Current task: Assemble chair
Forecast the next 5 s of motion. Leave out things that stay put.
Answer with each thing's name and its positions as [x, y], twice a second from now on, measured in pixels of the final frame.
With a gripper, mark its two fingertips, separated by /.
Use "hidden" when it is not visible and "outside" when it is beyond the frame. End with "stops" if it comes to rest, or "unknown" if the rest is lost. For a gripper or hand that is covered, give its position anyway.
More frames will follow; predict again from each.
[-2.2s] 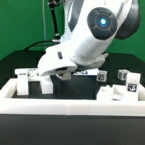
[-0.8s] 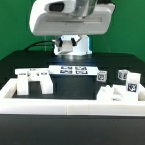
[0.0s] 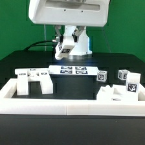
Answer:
white chair leg: [65, 48] [87, 52] [93, 57] [99, 61] [103, 62] [100, 66] [101, 69] [108, 71] [108, 71] [105, 71] [104, 73]
gripper: [62, 41]/[72, 42] [86, 46]/[97, 45] [86, 49]/[96, 49] [92, 53]/[103, 53] [92, 53]/[103, 54] [98, 54]/[109, 54] [96, 63]/[108, 62] [101, 61]/[114, 60] [102, 61]/[114, 61] [99, 61]/[111, 61] [100, 62]/[111, 62]

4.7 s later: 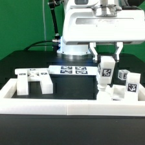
white chair leg: [106, 72] [103, 73] [106, 74] [110, 76] [109, 78] [109, 79] [108, 80] [105, 82] stops
white chair seat: [117, 94] [117, 94] [117, 94] [117, 94] [117, 94] [118, 94] [117, 94] [114, 95] [113, 95] stops
gripper: [100, 62]/[111, 61] [96, 62]/[108, 62] [101, 63]/[113, 63] [105, 66]/[117, 66] [103, 68]/[114, 67] [103, 68]/[115, 68] [102, 71]/[113, 70] [99, 72]/[110, 72] [92, 72]/[116, 73] [87, 69]/[114, 70] [88, 64]/[114, 64]

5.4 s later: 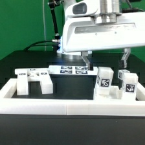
white chair leg: [104, 82] [104, 82] [104, 82] [104, 82] [101, 82] [102, 82] [107, 82] [111, 82] [113, 83] [114, 83] [114, 83]
white chair seat: [113, 95] [113, 95] [113, 95] [112, 95] [110, 95] [112, 95] [119, 95] [123, 94] stops
gripper: [93, 69]/[119, 67] [93, 71]/[119, 67] [87, 72]/[113, 70] [89, 73]/[112, 72] [95, 73]/[107, 72] [96, 72]/[108, 72] [103, 72]/[115, 73] [108, 71]/[117, 73] [115, 72]/[120, 75] [114, 72]/[122, 76] [109, 72]/[130, 76]

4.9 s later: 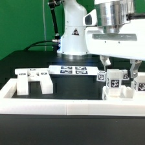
gripper: [110, 72]/[130, 76] [106, 74]/[131, 74] [100, 75]/[127, 73] [105, 76]/[122, 74] [107, 75]/[119, 74] [107, 75]/[118, 75] [108, 74]/[116, 76] [109, 74]/[115, 77] [107, 72]/[126, 76] [103, 74]/[128, 75] [100, 76]/[127, 74]

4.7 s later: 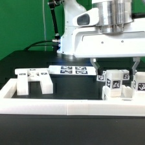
gripper: [102, 74]/[129, 75] [100, 76]/[127, 74] [104, 76]/[123, 74] [107, 75]/[119, 75] [106, 75]/[117, 76] [109, 75]/[116, 77] [109, 74]/[116, 77] [108, 74]/[129, 77] [103, 76]/[130, 76] [102, 77]/[128, 75] [107, 76]/[122, 75]

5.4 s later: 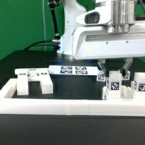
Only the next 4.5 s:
gripper: [108, 76]/[120, 75] [107, 75]/[119, 76] [107, 75]/[115, 77] [111, 75]/[115, 77] [108, 74]/[121, 78] [103, 75]/[126, 77] [101, 76]/[128, 76] [100, 77]/[127, 76] [105, 76]/[121, 76] [107, 76]/[119, 76]

